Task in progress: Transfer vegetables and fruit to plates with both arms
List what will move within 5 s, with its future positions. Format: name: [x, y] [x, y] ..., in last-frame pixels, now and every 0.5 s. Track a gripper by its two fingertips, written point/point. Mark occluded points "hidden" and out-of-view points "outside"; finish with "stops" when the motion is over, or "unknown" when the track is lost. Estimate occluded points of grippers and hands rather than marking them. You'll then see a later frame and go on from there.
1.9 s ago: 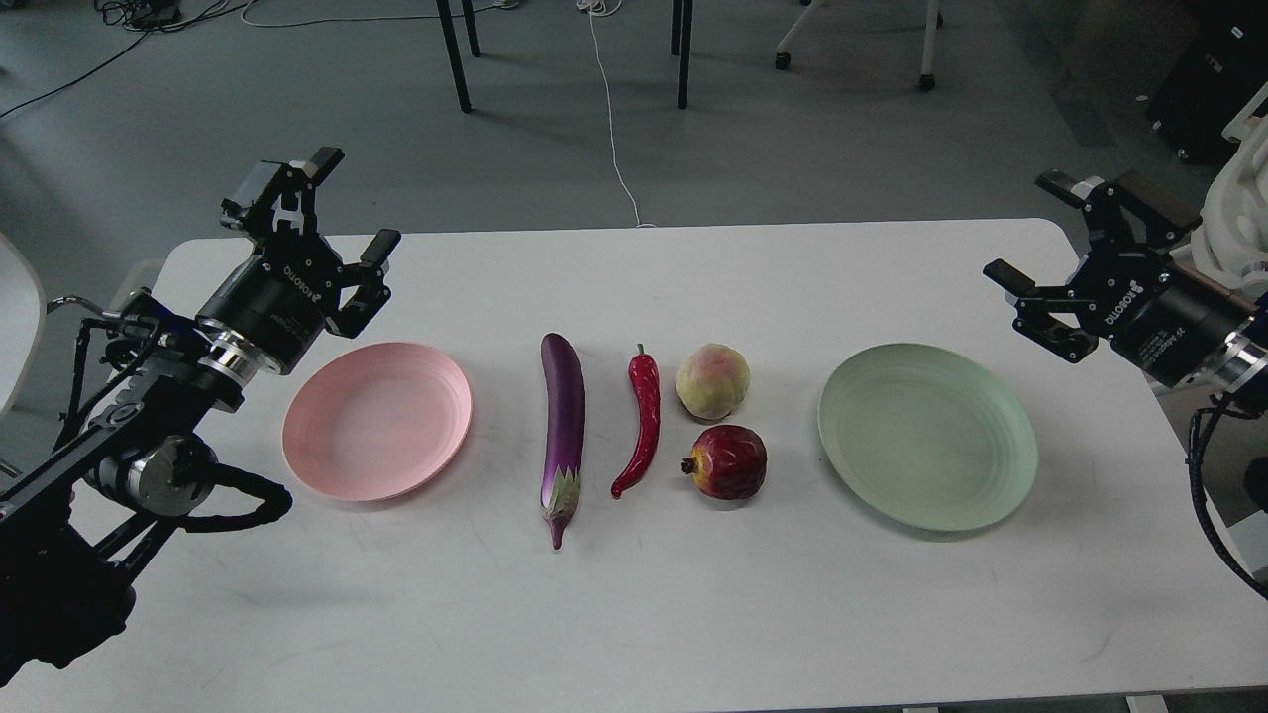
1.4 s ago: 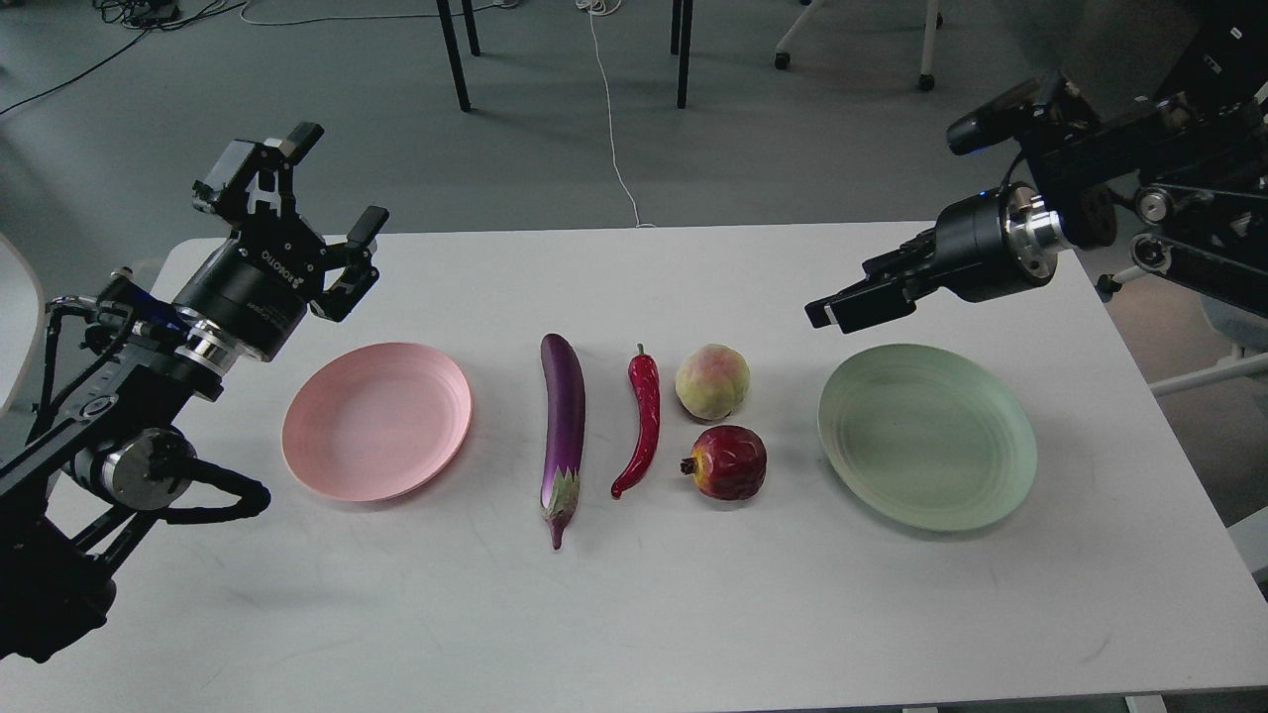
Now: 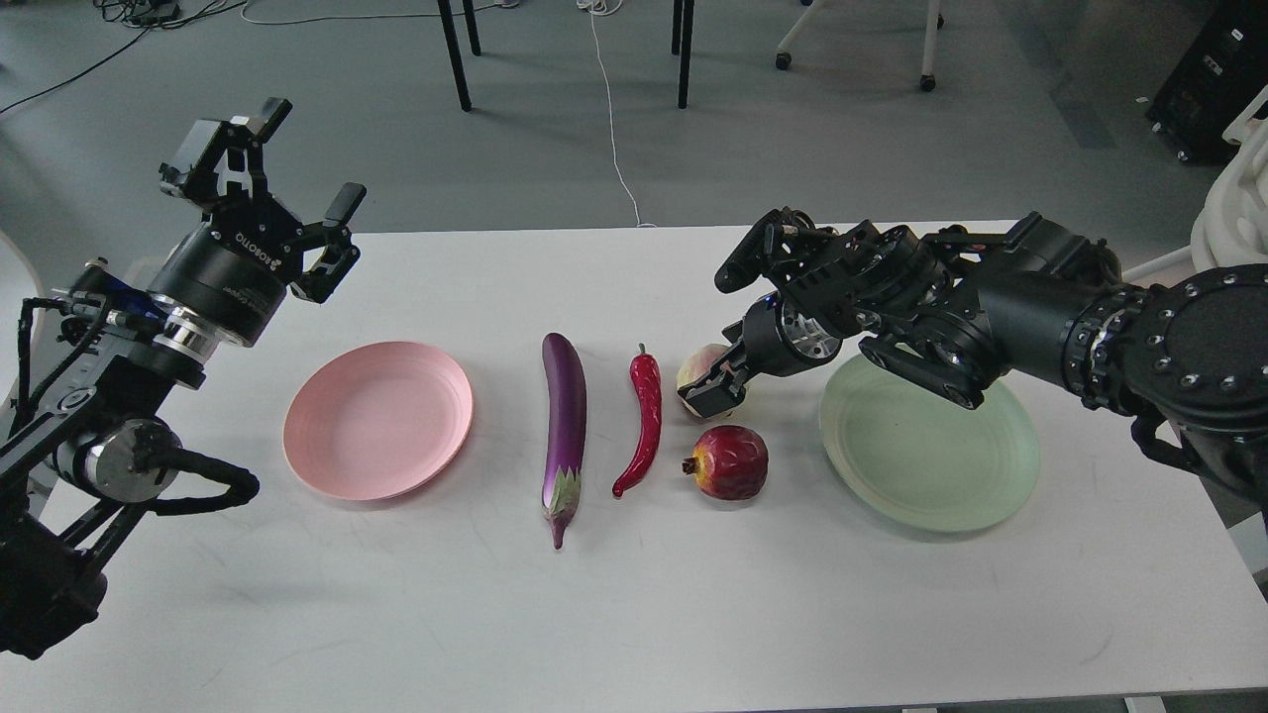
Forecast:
yellow-pink peach: [713, 382] [804, 380] [928, 377] [1024, 374] [965, 373] [948, 394] stops
dark red pomegranate: [727, 461] [727, 461] [727, 461] [727, 461] [727, 461] [727, 461] [727, 461] [727, 461] [741, 437] [757, 409] [809, 368]
robot's left gripper: [273, 105]/[352, 182] [264, 102]/[345, 180] [252, 95]/[336, 173] [268, 96]/[352, 174] [265, 92]/[349, 171] [262, 91]/[346, 169] [259, 87]/[344, 166] [244, 92]/[330, 170] [233, 105]/[320, 182] stops
robot's right gripper: [686, 397]/[727, 342] [696, 396]/[720, 364] [783, 294]/[802, 271] [1013, 384]/[1036, 362] [945, 387]/[985, 343] [891, 356]/[937, 303] [733, 453]/[766, 389] [684, 478]/[714, 414] [690, 484]/[719, 419] [698, 483]/[715, 445] [768, 380]/[778, 362]

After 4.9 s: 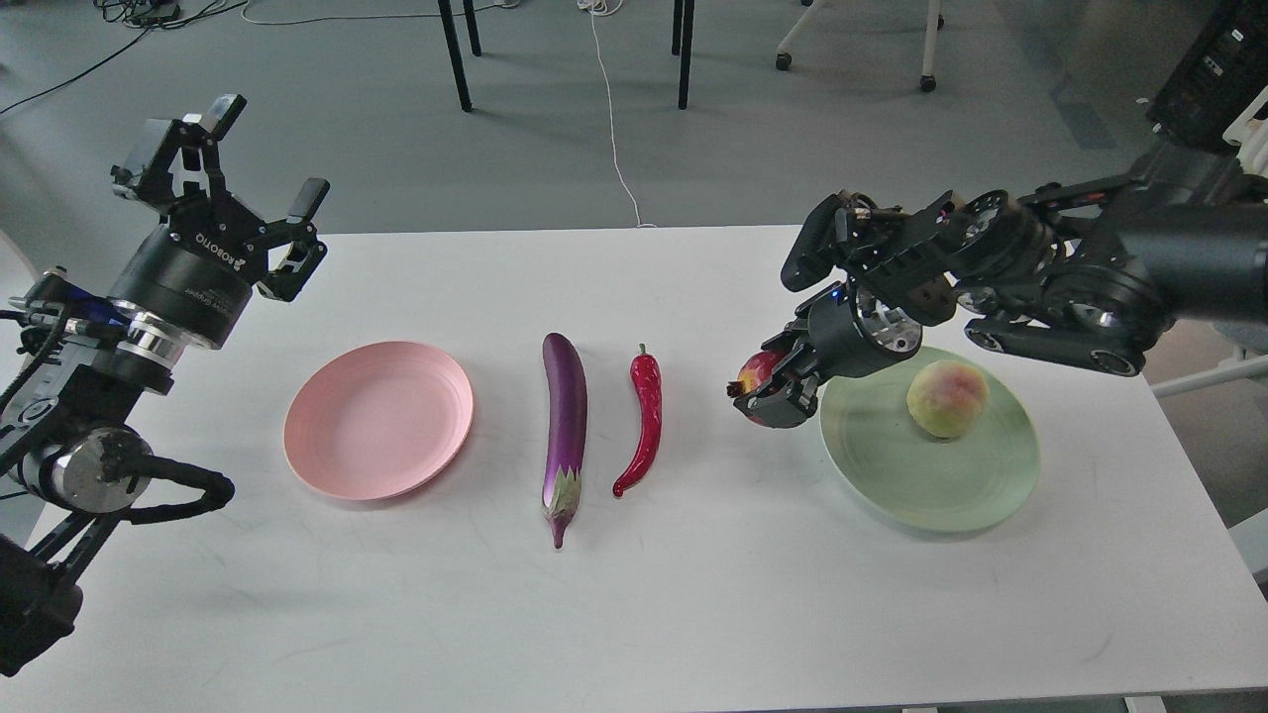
dark red pomegranate: [771, 386] [853, 382] [880, 417] [901, 450] stops
purple eggplant: [563, 436] [563, 436] [563, 436] [563, 436] [563, 436] [563, 436] [563, 436] [563, 436] [565, 437] [537, 356] [429, 342]
robot's left gripper: [225, 101]/[314, 178] [232, 100]/[320, 177] [232, 100]/[320, 176] [256, 91]/[330, 170] [521, 249]/[482, 265] [569, 360]/[509, 332] [598, 380]/[535, 359] [585, 415]/[523, 397] [611, 423]/[563, 408] [583, 403]/[574, 400] [455, 288]/[443, 285]
robot's right gripper: [745, 401]/[754, 383] [908, 426]/[926, 391] [915, 459]/[948, 395] [833, 253]/[882, 261] [990, 188]/[947, 269] [1041, 210]/[992, 287] [1045, 211]/[996, 288] [1039, 225]/[991, 300] [1038, 237]/[991, 312] [1038, 238]/[992, 313] [1027, 243]/[983, 318]

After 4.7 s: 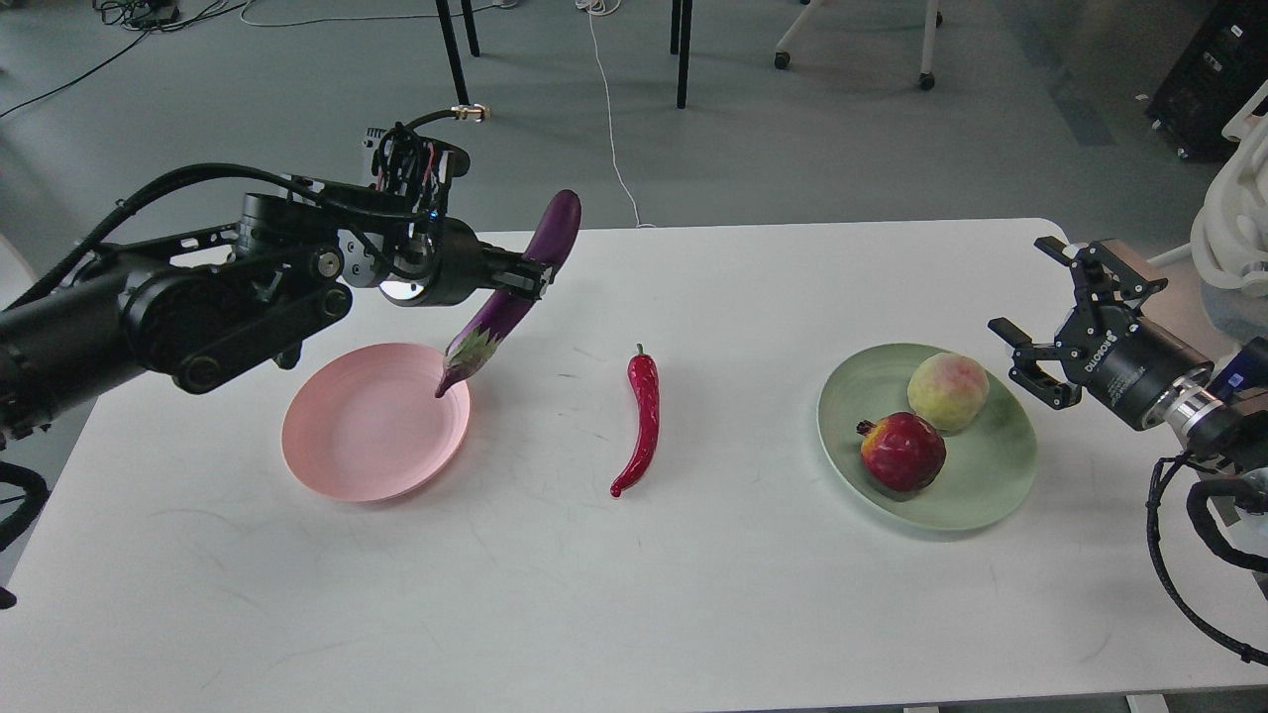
purple eggplant: [515, 293] [364, 380] [333, 409] [352, 424] stops
red chili pepper: [644, 420] [644, 420] [644, 420] [644, 420] [644, 420] [644, 420] [642, 418] [639, 415] [638, 377] [515, 356] [403, 405]
robot's left gripper: [569, 302]/[558, 300] [392, 363]/[380, 360] [378, 396]/[341, 389] [387, 391]/[319, 378] [576, 313]/[513, 286] [693, 400]/[628, 374] [685, 420]/[621, 399] [669, 433]/[654, 427] [656, 396]/[650, 393] [523, 368]/[516, 367] [417, 414]/[408, 415]

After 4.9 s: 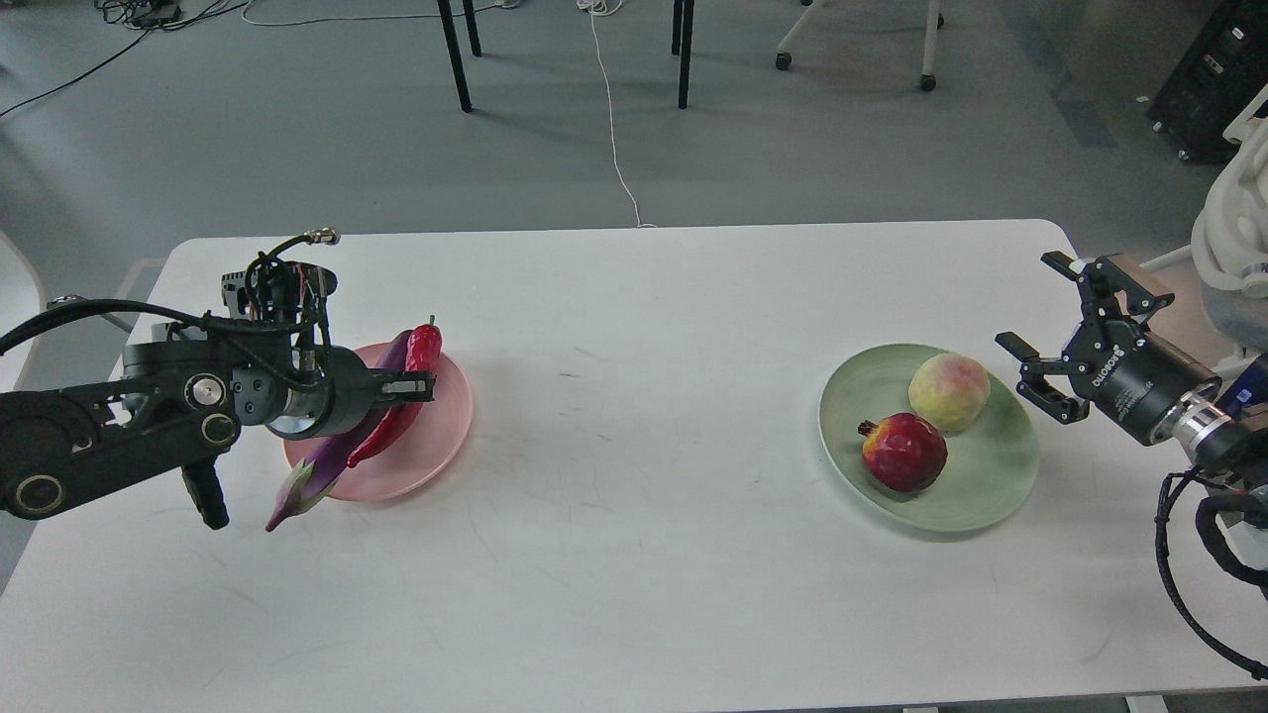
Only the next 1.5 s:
red chili pepper: [404, 396] [401, 426] [410, 435] [412, 436]
robot's left gripper: [427, 396]/[419, 397] [437, 424]/[405, 427] [470, 351]/[398, 366] [458, 138]/[470, 216]
robot's right gripper: [1041, 255]/[995, 329] [1041, 255]/[996, 329] [1043, 254]/[998, 329] [1026, 162]/[965, 240]

